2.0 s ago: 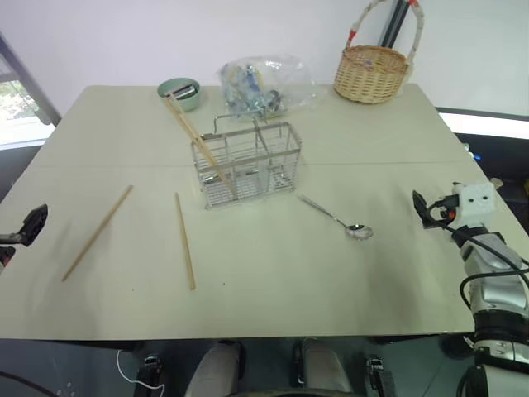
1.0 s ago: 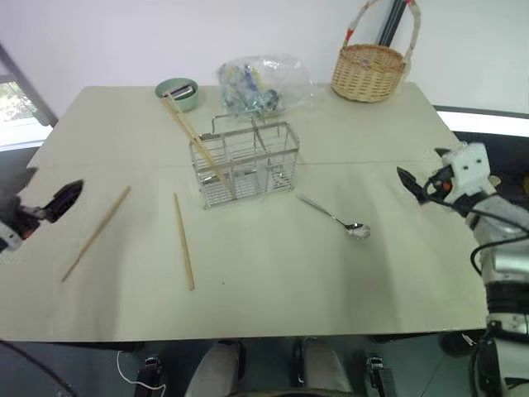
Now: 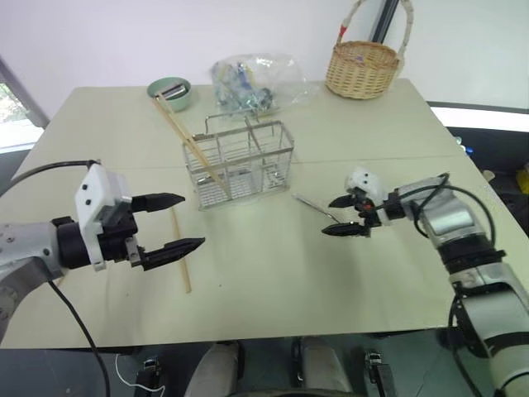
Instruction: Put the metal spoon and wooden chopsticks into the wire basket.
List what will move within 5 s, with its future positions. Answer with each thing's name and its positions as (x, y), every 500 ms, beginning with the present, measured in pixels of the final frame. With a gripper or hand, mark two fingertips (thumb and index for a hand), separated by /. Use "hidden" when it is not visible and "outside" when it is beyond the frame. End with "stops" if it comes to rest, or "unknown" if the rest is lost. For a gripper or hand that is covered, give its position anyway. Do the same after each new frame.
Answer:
metal spoon: (334, 218) (334, 211) (358, 195) (324, 61) (263, 73) (259, 103) (258, 122) (258, 140) (262, 147) (265, 147) (268, 147)
wooden chopstick: (91, 237) (94, 236) (93, 237) (88, 239) (83, 241) (76, 246) (78, 244) (79, 242) (83, 239) (88, 236) (91, 234)
wooden chopstick: (179, 244) (181, 241) (181, 241) (178, 244) (174, 245) (167, 246) (169, 246) (170, 245) (174, 243) (176, 242) (179, 241)
left gripper: (185, 198)/(205, 240) (184, 191)/(205, 232) (177, 172)/(199, 212) (160, 148)/(188, 185) (150, 142)/(179, 179) (145, 139)/(177, 177) (112, 151)/(144, 181) (79, 164)/(111, 185) (76, 190)/(105, 205) (93, 199)/(118, 210) (108, 206)/(129, 215)
right gripper: (328, 206)/(322, 231) (322, 201)/(320, 203) (345, 189)/(343, 192) (317, 45)/(314, 47) (259, 60)/(255, 62) (256, 88)/(252, 88) (287, 118)/(283, 136) (318, 148)/(313, 184) (336, 163)/(328, 203) (346, 160)/(333, 197) (357, 157)/(340, 193)

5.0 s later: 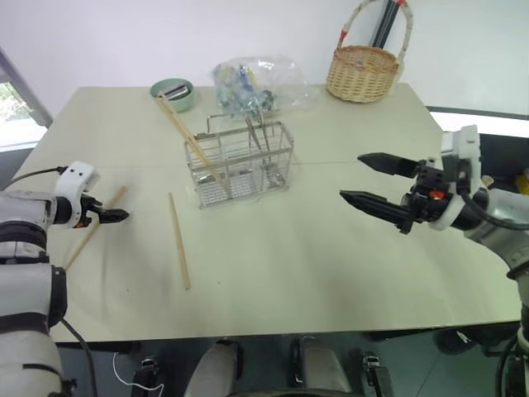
metal spoon: (268, 147) (266, 148) (270, 147) (271, 147) (271, 147) (271, 147) (271, 147) (271, 147) (276, 146) stops
wooden chopstick: (91, 234) (96, 234) (86, 142) (135, 77) (212, 93) (228, 131) (227, 132) (226, 133) (232, 131) stops
left gripper: (108, 206)/(129, 215) (115, 208)/(121, 212) (87, 113)/(89, 117) (124, 39)/(128, 43) (206, 55)/(216, 58) (207, 63)/(245, 69) (127, 25)/(169, 26) (117, 139)/(153, 144) (165, 198)/(196, 203) (177, 201)/(188, 204) (175, 203)/(180, 204)
right gripper: (357, 157)/(340, 193) (363, 154)/(344, 189) (361, 155)/(343, 188) (364, 153)/(343, 184) (370, 151)/(347, 181) (373, 149)/(348, 178) (364, 148)/(343, 176) (352, 161)/(334, 192) (340, 203)/(332, 248) (342, 202)/(331, 245) (341, 198)/(329, 241)
human hand: outside outside (518, 133)/(520, 143) (506, 127)/(507, 135) (503, 112)/(506, 118) outside (498, 124)/(506, 132) (508, 141)/(508, 151) (504, 131)/(511, 138) (509, 146)/(517, 151) (521, 126)/(524, 131)

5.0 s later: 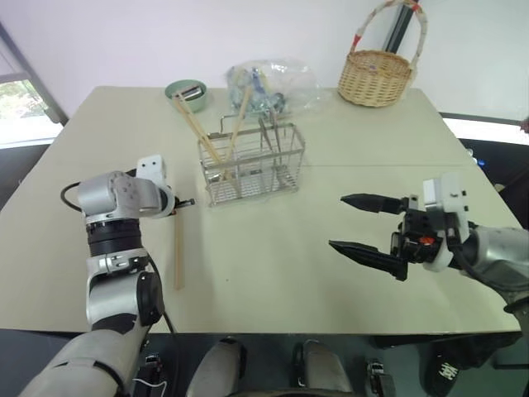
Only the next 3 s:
metal spoon: (279, 149) (278, 148) (277, 147) (276, 146) (273, 146) (270, 146) (267, 146)
wooden chopstick: (236, 134) (235, 133) (233, 132) (232, 131) (228, 132) (225, 133) (222, 134)
wooden chopstick: (179, 240) (180, 178) (184, 104) (205, 69) (204, 90) (203, 111) (203, 128)
left gripper: (175, 203)/(180, 204) (173, 139)/(178, 140) (172, 62)/(177, 62) (194, 0)/(198, 0) (168, 19)/(185, 31) (142, 37)/(172, 63) (122, 52)/(162, 88)
right gripper: (341, 198)/(329, 241) (343, 181)/(329, 223) (347, 160)/(331, 199) (351, 141)/(332, 178) stops
human hand: (521, 126)/(524, 131) (507, 134)/(510, 140) (506, 138)/(509, 144) (512, 142)/(512, 149) (511, 141)/(513, 147) stops

